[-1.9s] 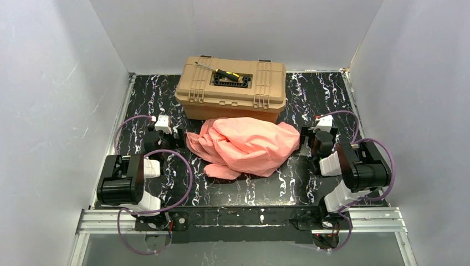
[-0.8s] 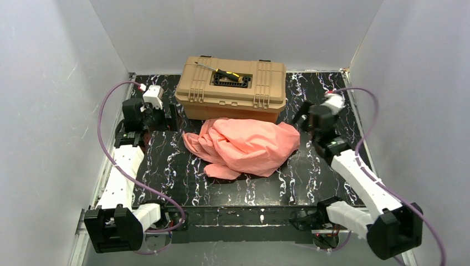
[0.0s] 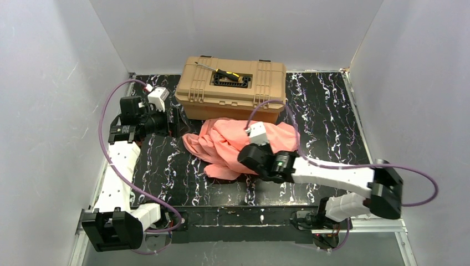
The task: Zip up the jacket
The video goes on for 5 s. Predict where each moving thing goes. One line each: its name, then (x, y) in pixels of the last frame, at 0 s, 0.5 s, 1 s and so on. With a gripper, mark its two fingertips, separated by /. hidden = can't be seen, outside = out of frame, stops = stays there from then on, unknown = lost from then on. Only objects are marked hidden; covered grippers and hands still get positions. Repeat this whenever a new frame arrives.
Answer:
salmon-pink jacket: (243, 146) (243, 146) (242, 146) (244, 139) (242, 139) (240, 124) (224, 114) (215, 120) (243, 111) (245, 121) (243, 130)
robot's left gripper: (171, 125)/(190, 128) (190, 131)/(202, 149) (192, 132)/(202, 154) (204, 123)/(209, 150) (227, 86)/(237, 114) (246, 81)/(246, 83) (220, 52)/(221, 54) (216, 56)/(217, 58) (213, 67)/(215, 69) (204, 82)/(211, 92) (204, 108)/(216, 137)
robot's right gripper: (261, 151)/(261, 151) (271, 144)/(294, 142) (259, 149)/(259, 149) (258, 110)/(258, 110) (238, 77)/(238, 77) (241, 98)/(261, 87) (257, 142)/(275, 130) (231, 142)/(237, 136) (279, 80)/(279, 80) (274, 81)/(274, 81) (292, 74)/(292, 74)

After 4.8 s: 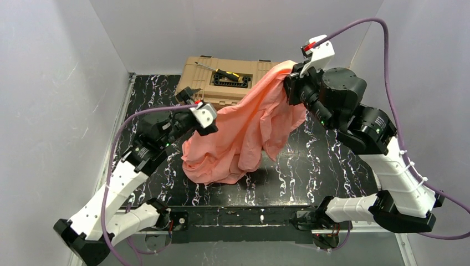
salmon-pink jacket: (240, 130) (249, 131) (258, 132) (265, 127) (257, 132) (248, 141) (237, 142) (223, 141) (212, 140) (214, 141) (219, 145)
robot's left gripper: (200, 90)/(217, 114) (215, 162)/(208, 186) (227, 163)/(219, 183) (227, 159)/(227, 160) (193, 117)/(194, 119) (191, 109)/(192, 112) (185, 104)/(187, 106) (181, 76)/(183, 78) (171, 54)/(173, 56) (171, 53)/(173, 55) (180, 61)/(182, 63)
robot's right gripper: (282, 77)/(282, 77) (296, 73)/(296, 73) (296, 81)/(296, 81) (307, 79)/(307, 79) (319, 73)/(319, 73) (318, 86)/(318, 86) (285, 106)/(310, 102) (279, 151)/(301, 147) (247, 181)/(265, 169) (229, 174)/(245, 156) (204, 166)/(223, 144)

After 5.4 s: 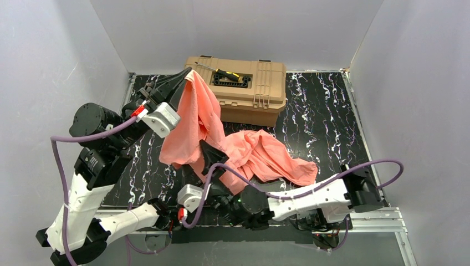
salmon-pink jacket: (224, 145) (231, 146) (235, 150) (232, 153) (225, 150) (213, 155) (214, 157) (220, 157) (223, 156) (220, 154) (221, 148)
robot's left gripper: (192, 67)/(194, 69) (185, 61)/(207, 87) (193, 79)/(215, 113) (220, 92)/(221, 95) (191, 91)/(192, 93) (176, 101)/(177, 103) (170, 104)/(171, 107) (173, 122)/(174, 124) (168, 115)/(170, 117) (154, 106)/(156, 108) (166, 115)/(167, 117)
robot's right gripper: (182, 159)/(199, 140) (212, 90)/(212, 90) (221, 88)/(221, 88) (217, 92)/(217, 92) (242, 133)/(264, 118) (220, 160)/(232, 146) (235, 151)/(235, 151) (273, 73)/(273, 73) (241, 124)/(259, 112) (238, 139)/(239, 138) (253, 70)/(253, 70)

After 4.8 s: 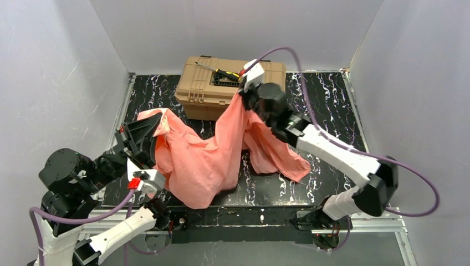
salmon-pink jacket: (220, 152) (222, 140) (239, 150) (240, 156) (240, 157) (241, 153) (240, 141) (236, 118) (232, 102) stops
robot's left gripper: (164, 112)/(165, 114) (167, 129)/(173, 141) (191, 145)/(197, 175) (235, 180)/(221, 200) (239, 189)/(224, 200) (243, 152)/(242, 153) (214, 98)/(215, 99) outside outside stops
robot's right gripper: (240, 88)/(240, 88) (265, 64)/(265, 64) (294, 95)/(294, 95) (290, 97)/(290, 97) (289, 95)/(289, 95) (290, 97)/(290, 97) (288, 104)/(288, 104) (276, 122)/(299, 114) (267, 140)/(288, 129) (246, 153)/(262, 141) (244, 147)/(247, 145)

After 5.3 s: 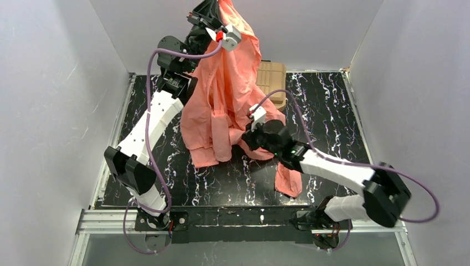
salmon-pink jacket: (231, 103) (234, 124) (235, 130) (236, 130) (237, 130) (237, 130) (238, 132) (238, 132) (238, 134) (238, 140) (238, 147)
robot's left gripper: outside (225, 44)/(236, 65) (202, 68)/(219, 92) (216, 130)/(223, 152) (226, 137)/(228, 142) (222, 134)/(222, 136) (217, 144)/(218, 146) (217, 153)/(217, 154) (216, 153)/(216, 154) (214, 148)/(215, 152) (215, 152)/(215, 155)
robot's right gripper: (240, 135)/(240, 135) (246, 142)/(246, 142) (241, 131)/(241, 131) (237, 128)/(237, 128) (234, 122)/(234, 122) (240, 119)/(240, 119) (252, 140)/(255, 136) (232, 139)/(232, 119) (215, 166)/(211, 148) (217, 157)/(217, 157) (217, 159)/(217, 159)

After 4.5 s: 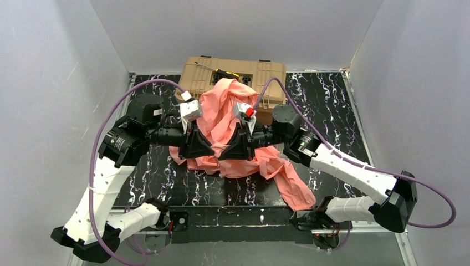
salmon-pink jacket: (238, 140) (238, 147) (239, 152) (239, 155) stops
robot's left gripper: (214, 148)/(215, 152) (215, 152)/(215, 155) (216, 149)/(216, 151) (217, 140)/(219, 156) (216, 139)/(220, 157) (215, 142)/(219, 158) (217, 148)/(219, 158) (217, 148)/(217, 150) (221, 146)/(221, 147) stops
robot's right gripper: (217, 157)/(217, 157) (217, 159)/(217, 159) (233, 142)/(233, 142) (231, 148)/(231, 148) (221, 148)/(221, 148) (222, 155)/(222, 155) (222, 156)/(222, 156) (224, 156)/(224, 156) (225, 165)/(226, 153) (218, 154)/(215, 131) (216, 155)/(213, 148)

